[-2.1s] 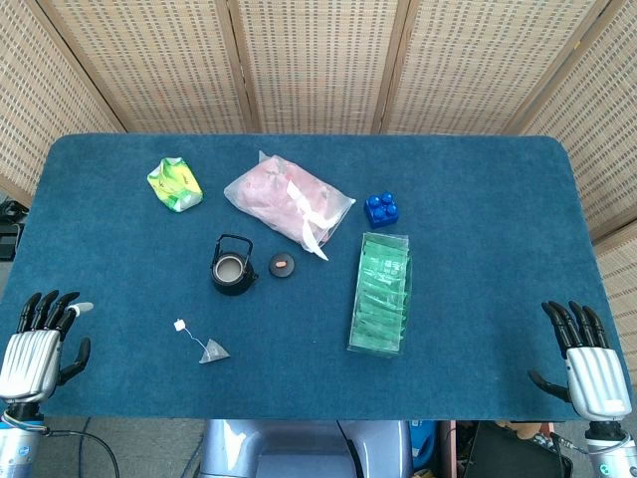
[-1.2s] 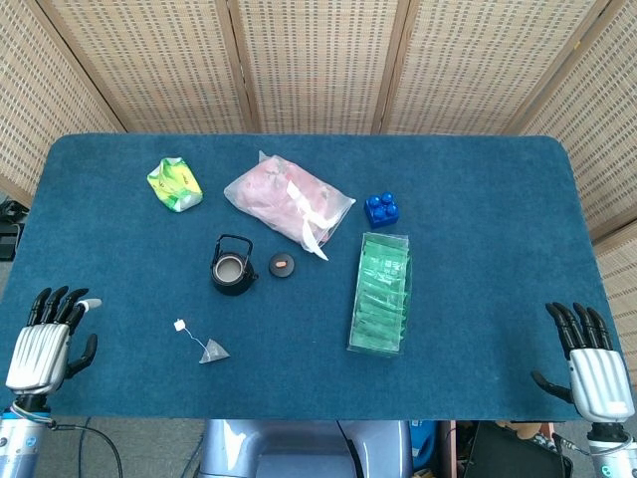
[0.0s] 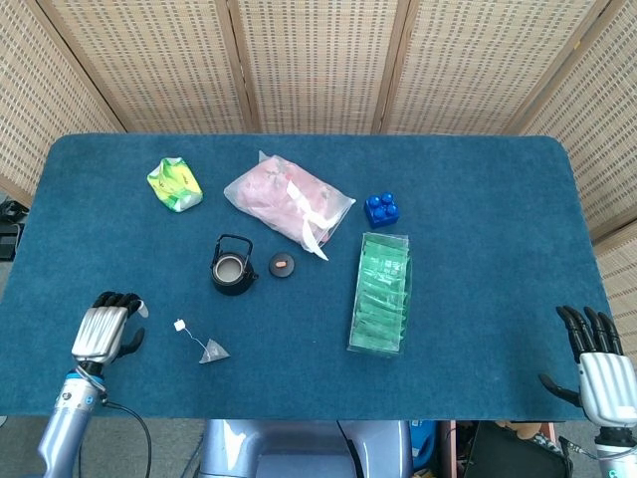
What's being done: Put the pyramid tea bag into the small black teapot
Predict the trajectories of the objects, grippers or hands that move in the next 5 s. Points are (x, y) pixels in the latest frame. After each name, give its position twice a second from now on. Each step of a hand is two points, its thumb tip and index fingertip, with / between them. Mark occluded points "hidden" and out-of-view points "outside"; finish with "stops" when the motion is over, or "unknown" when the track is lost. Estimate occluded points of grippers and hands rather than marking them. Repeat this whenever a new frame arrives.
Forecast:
left robot hand: (142, 330)/(146, 315) (155, 328)/(159, 315) (169, 331)/(174, 317) (175, 334)/(179, 318) (179, 334)/(183, 318) (182, 332)/(185, 319) (184, 334)/(186, 321) (183, 333)/(185, 322) (183, 331)/(185, 324) (184, 329)/(186, 325) (186, 327)/(189, 324)
right robot hand: (541, 375)/(557, 308) (543, 376)/(561, 309) (547, 377)/(566, 309) (549, 378)/(569, 310) (551, 379)/(572, 312) (553, 380)/(574, 313) (554, 381)/(576, 314) (554, 381)/(576, 314) stops

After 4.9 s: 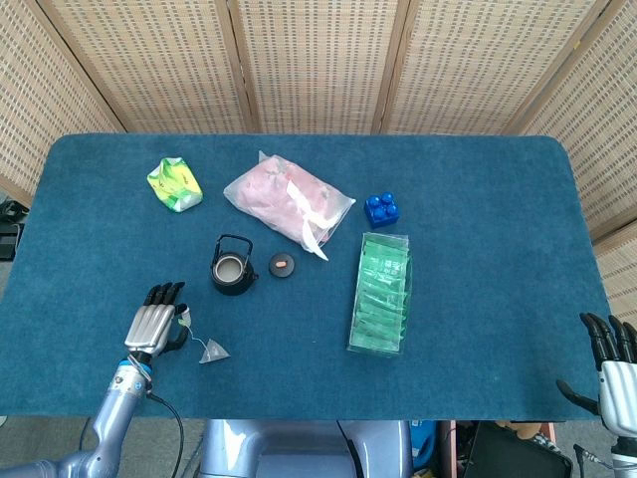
pyramid tea bag: (212, 351) (213, 349) (215, 347) (221, 293) (228, 280) (224, 249) (225, 249) (228, 257) (234, 269) stops
left robot hand: (186, 328)/(189, 325) (188, 321)/(191, 318) (195, 312)/(198, 308) (204, 289)/(207, 285) (208, 253)/(211, 249) (209, 251)/(213, 248) (215, 261)/(219, 258) (226, 271)/(229, 266) (236, 283)/(237, 278) (225, 293)/(230, 288) (205, 306)/(211, 296)
right robot hand: (558, 381)/(581, 315) (559, 382)/(582, 315) (559, 383)/(584, 317) (559, 384)/(584, 318) (558, 384)/(583, 318) (560, 385)/(585, 318) (561, 385)/(586, 319) stops

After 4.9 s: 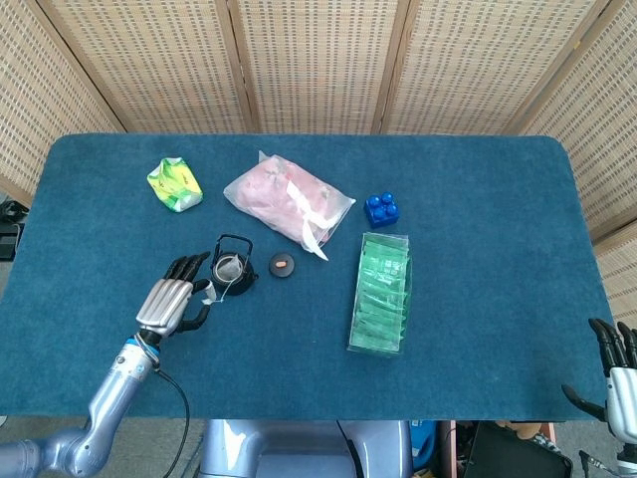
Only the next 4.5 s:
left robot hand: (207, 306)/(212, 299) (195, 305)/(207, 287) (188, 290)/(204, 270) (199, 292)/(215, 267) (211, 296)/(225, 270) (211, 300)/(224, 277) (212, 297)/(226, 271) (173, 293)/(185, 260) (129, 307)/(141, 269) (99, 333)/(110, 293)
right robot hand: (563, 385)/(590, 320) (563, 385)/(589, 319) (562, 386)/(588, 319) (563, 387)/(590, 320) (564, 388)/(592, 322) (563, 388)/(590, 322) (562, 387)/(588, 320) (560, 386)/(586, 319) (551, 385)/(573, 317) (538, 383)/(554, 315)

